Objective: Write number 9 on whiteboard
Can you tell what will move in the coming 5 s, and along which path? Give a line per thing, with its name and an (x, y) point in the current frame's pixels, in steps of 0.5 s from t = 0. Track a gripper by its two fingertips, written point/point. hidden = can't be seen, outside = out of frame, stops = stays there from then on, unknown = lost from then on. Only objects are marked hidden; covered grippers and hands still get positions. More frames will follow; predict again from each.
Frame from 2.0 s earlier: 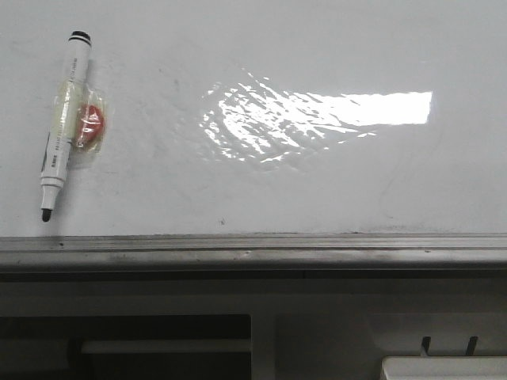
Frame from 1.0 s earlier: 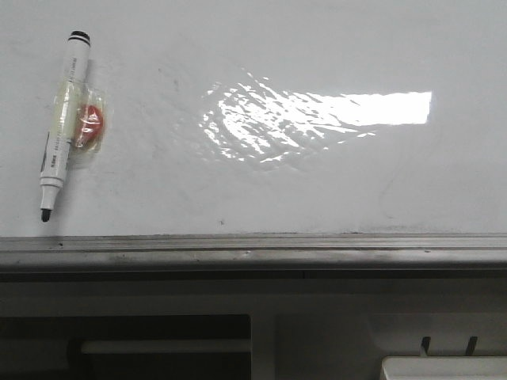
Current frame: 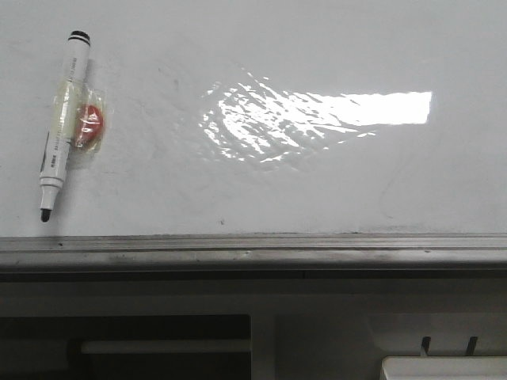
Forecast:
white marker with taped red magnet: (65, 125) (65, 125) (65, 125) (65, 125) (65, 125) (66, 125) (71, 123) (81, 121) (152, 121) (184, 116) (177, 111)
left gripper: outside outside outside outside outside outside outside (84, 156)/(38, 182) (120, 157)/(122, 187) (138, 152)/(160, 185) (136, 144)/(162, 179)
right gripper: outside outside outside outside outside outside outside outside (412, 73)/(463, 91) (298, 32)/(362, 56) (197, 54)/(257, 67)

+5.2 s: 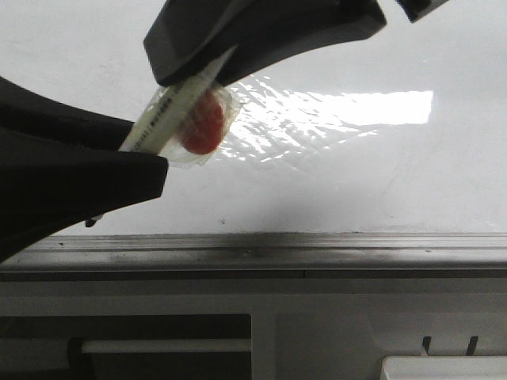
white marker with taped red magnet: (174, 109) (198, 65) (201, 2) (258, 5) (281, 15) (280, 40) (198, 66) (170, 77) (113, 91) (57, 105) (73, 115)
left gripper: (135, 141)/(163, 176) (107, 73)/(136, 111) (48, 2)/(71, 13) (49, 4)/(72, 22) (49, 4)/(72, 23) (60, 19)/(84, 42) (112, 97)/(139, 138) (130, 123)/(159, 155) (89, 132)/(112, 151) (49, 141)/(65, 147) (60, 134)/(76, 140)
right gripper: (157, 63)/(215, 71) (184, 24)/(236, 36) outside outside outside (278, 3)/(319, 6) (185, 19)/(245, 26) (160, 21)/(226, 32) (136, 11)/(225, 38) (113, 0)/(223, 44) (114, 0)/(222, 44)

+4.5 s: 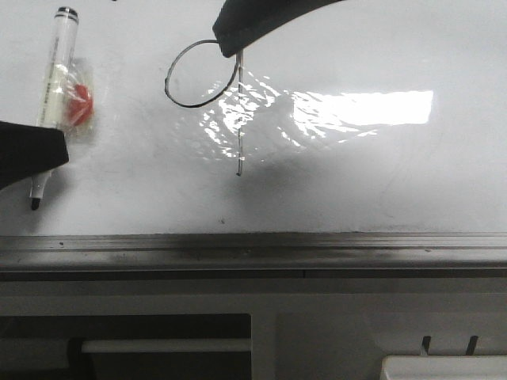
white marker with taped red magnet: (57, 105) (73, 115) (89, 125) stops
left gripper: (49, 141)/(65, 147) (60, 134)/(76, 140) (71, 128)/(87, 134) (46, 166)/(61, 172) outside outside (36, 154)/(50, 160) outside outside outside outside

